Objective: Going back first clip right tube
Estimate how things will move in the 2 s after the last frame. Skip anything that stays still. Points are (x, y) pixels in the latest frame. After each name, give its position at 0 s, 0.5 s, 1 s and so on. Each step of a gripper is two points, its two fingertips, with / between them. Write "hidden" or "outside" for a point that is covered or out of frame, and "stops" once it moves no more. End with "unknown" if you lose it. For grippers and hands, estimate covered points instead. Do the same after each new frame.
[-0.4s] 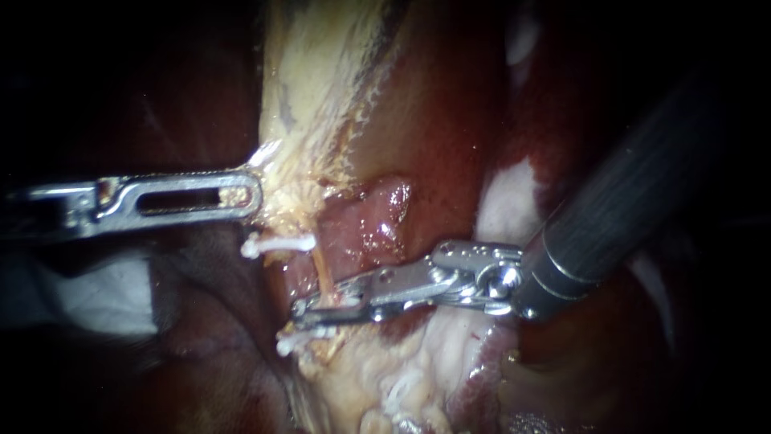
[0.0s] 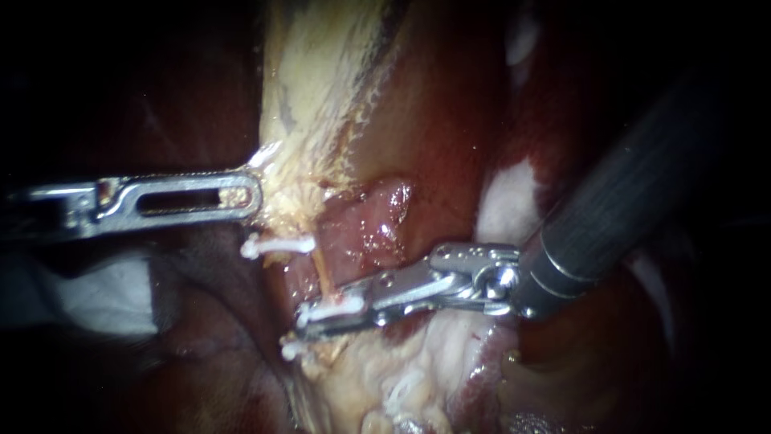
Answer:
white surgical clip: (329, 309) (328, 297) (329, 298) (334, 295) (354, 288)
white surgical clip: (278, 245) (276, 246) (275, 246) (283, 242) (323, 234)
white surgical clip: (310, 341) (310, 334) (310, 333) (314, 329) (330, 322)
pale yellow gallbladder: (320, 106) (318, 106) (317, 106) (321, 104) (342, 100)
left gripper: (261, 195)/(258, 186) (260, 197)/(257, 187) (258, 197)/(254, 187) (267, 193)/(263, 183) (310, 188)/(305, 180)
right gripper: (299, 317)/(293, 334) (331, 256)/(314, 315) (402, 242)/(406, 313) (473, 212)/(478, 287) (470, 221)/(475, 298)

